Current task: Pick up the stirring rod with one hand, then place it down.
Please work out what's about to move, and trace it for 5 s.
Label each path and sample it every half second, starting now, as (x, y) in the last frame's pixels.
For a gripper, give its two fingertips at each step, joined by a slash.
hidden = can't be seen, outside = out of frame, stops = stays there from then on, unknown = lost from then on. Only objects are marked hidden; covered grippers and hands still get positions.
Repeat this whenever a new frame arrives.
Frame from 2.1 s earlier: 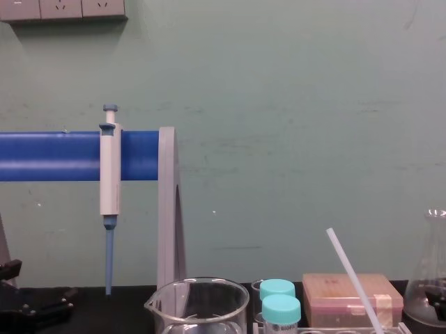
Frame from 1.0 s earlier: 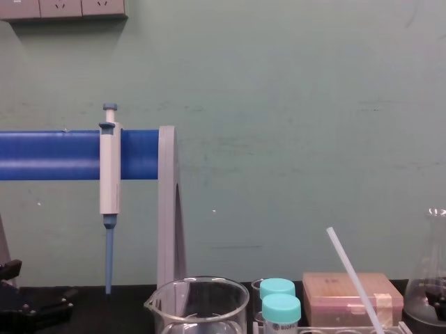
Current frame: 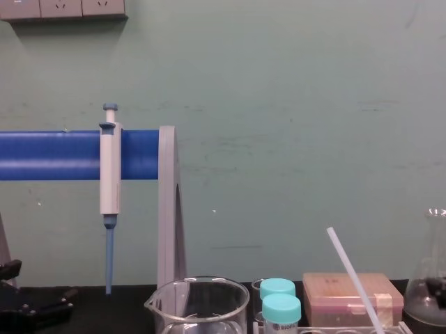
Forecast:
white translucent stirring rod: (373, 318) (373, 318) (373, 318) (373, 318) (373, 318) (373, 318) (373, 318) (381, 301) (390, 280) (399, 258) (402, 214)
right black gripper: (428, 285)/(445, 266) (412, 239)/(444, 229) (368, 264)/(400, 251) (348, 276)/(379, 262) (337, 281)/(366, 266) (325, 285)/(353, 269) (336, 281)/(347, 274) (352, 261)/(359, 256) (368, 237)/(375, 233) (384, 214)/(391, 209) (388, 169)/(395, 165)

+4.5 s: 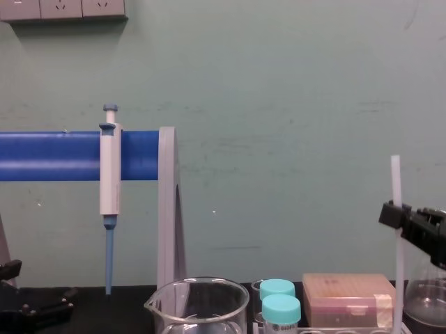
white translucent stirring rod: (399, 258) (402, 214) (405, 170) (406, 135) (402, 138) (399, 141) (398, 141) (398, 142) (398, 143) (395, 155) (390, 202)
right black gripper: (384, 214)/(391, 209) (388, 169)/(395, 165) (392, 124)/(399, 120) (395, 89)/(402, 85) (390, 93)/(398, 89) (387, 95)/(394, 92) (386, 96)/(393, 92) (386, 96)/(393, 93) (386, 98)/(393, 94) (382, 109)/(389, 106) (374, 157)/(381, 153)

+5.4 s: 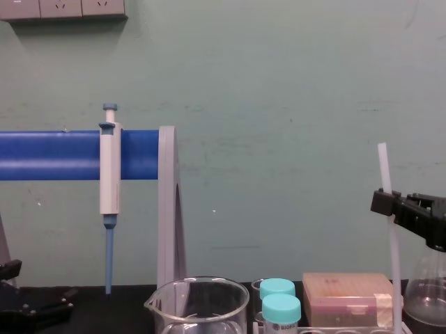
white translucent stirring rod: (394, 248) (387, 248) (388, 258) (387, 271) (385, 284) (383, 298) (380, 306) (371, 317) stops
right black gripper: (375, 202)/(381, 197) (369, 200)/(375, 196) (369, 211)/(375, 207) (368, 224)/(374, 220) (365, 239)/(372, 235) (362, 254)/(369, 249) (358, 259)/(368, 253) (353, 257)/(381, 245) (384, 254)/(427, 240) (415, 302)/(445, 285) (415, 300)/(445, 283)

